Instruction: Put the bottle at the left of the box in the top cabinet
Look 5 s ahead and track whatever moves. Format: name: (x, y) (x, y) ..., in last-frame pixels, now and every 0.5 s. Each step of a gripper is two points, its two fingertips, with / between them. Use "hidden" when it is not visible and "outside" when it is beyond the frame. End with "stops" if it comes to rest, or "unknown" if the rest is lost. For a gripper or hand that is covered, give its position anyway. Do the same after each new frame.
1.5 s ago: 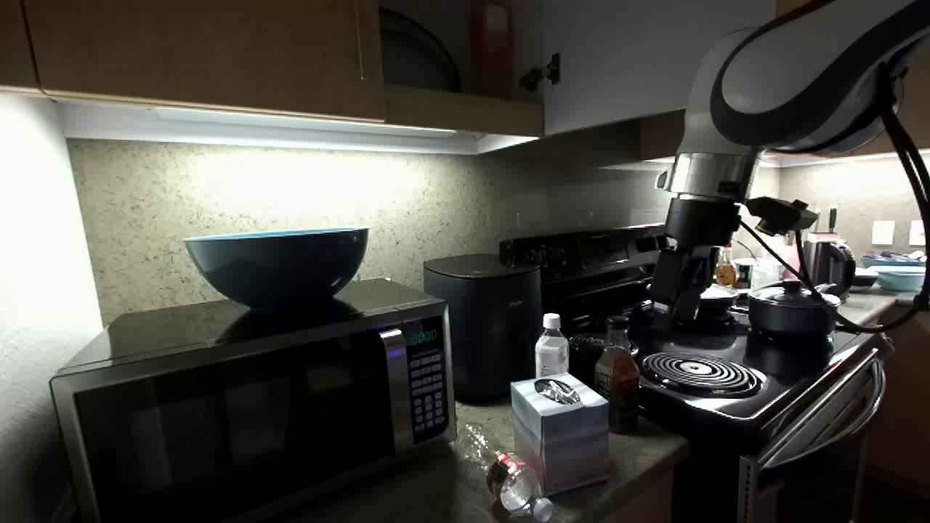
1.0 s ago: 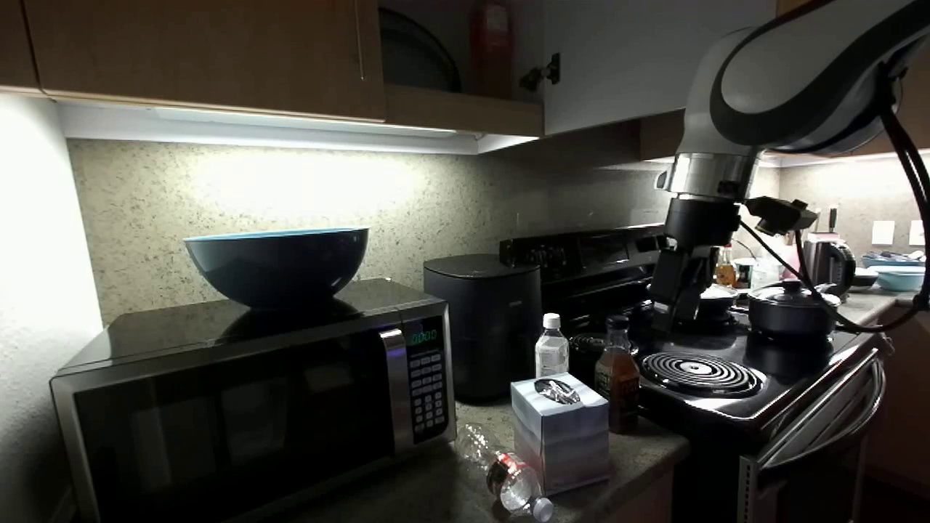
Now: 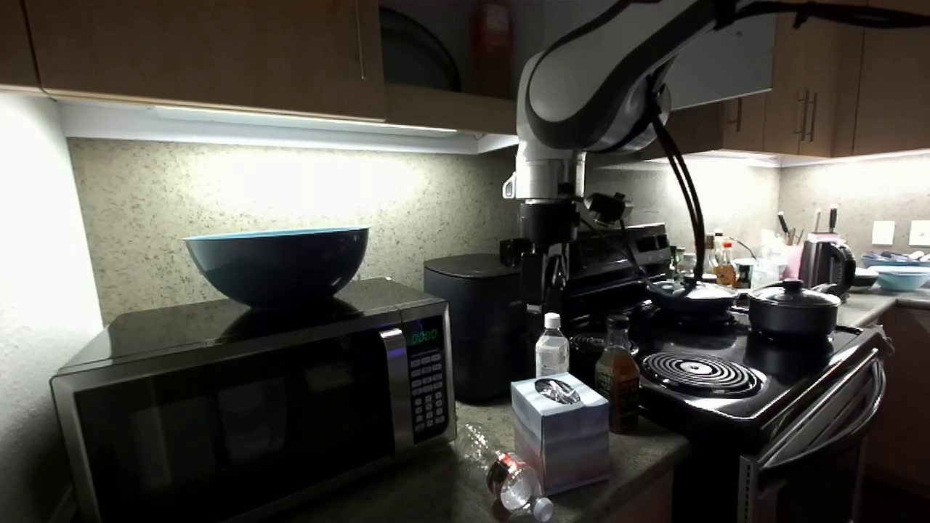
black two-finger robot gripper: (532, 312)/(557, 301) (498, 340)/(540, 325) (470, 367)/(526, 349) (473, 400)/(524, 377) (477, 433)/(523, 405) (479, 462)/(521, 429) (477, 473)/(517, 436) (482, 481)/(518, 447) (489, 491)/(515, 461) (490, 489)/(507, 466) (492, 488)/(520, 460)

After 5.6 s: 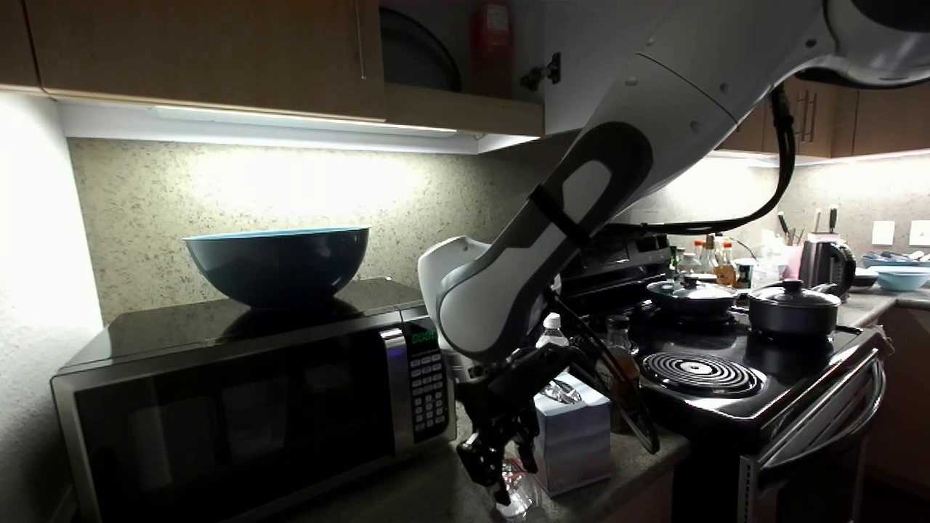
clear plastic bottle with red label: (503, 475) (499, 474) (481, 408) (493, 309) (502, 285) (493, 222) (487, 161) (486, 129) (486, 83) (486, 58) (490, 60)
black two-finger robot gripper: (504, 504)/(532, 472) (504, 487)/(522, 469) (487, 411)/(506, 392) (505, 312)/(526, 298) (514, 288)/(534, 274) (507, 224)/(523, 212) (501, 164)/(516, 154) (498, 133)/(512, 123) (495, 86)/(508, 78) (494, 62)/(506, 54) (493, 65)/(507, 56)

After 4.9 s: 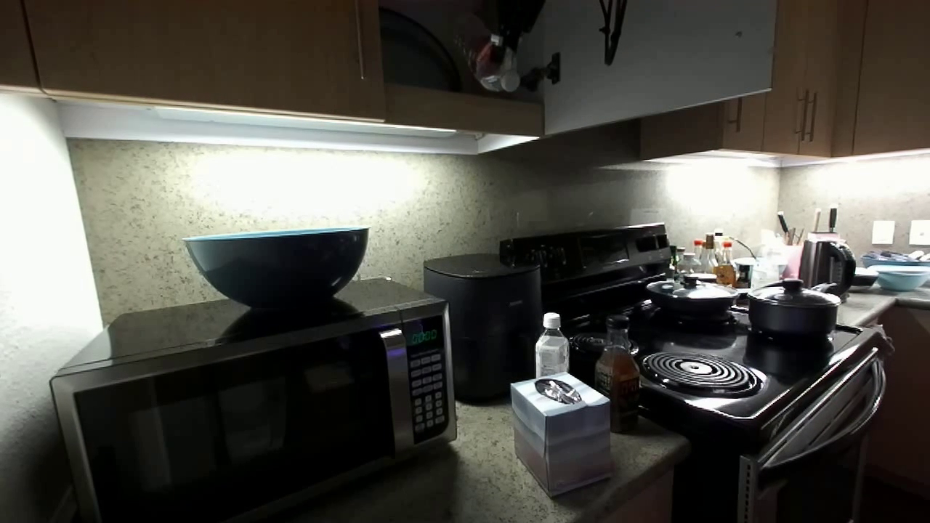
clear plastic bottle with red label: (488, 57) (494, 69) (490, 74) (493, 73) (495, 74) (490, 75) (478, 74) (474, 74) (484, 75) stops
black two-finger robot gripper: (494, 62)/(507, 54) (491, 71)/(507, 63) (485, 77)/(501, 70) (487, 74)/(503, 67) (486, 76)/(502, 69) (480, 79)/(496, 71) (462, 80)/(480, 71) (454, 81)/(475, 73) (464, 75)/(493, 62) (480, 53)/(513, 39) (498, 28)/(534, 13)

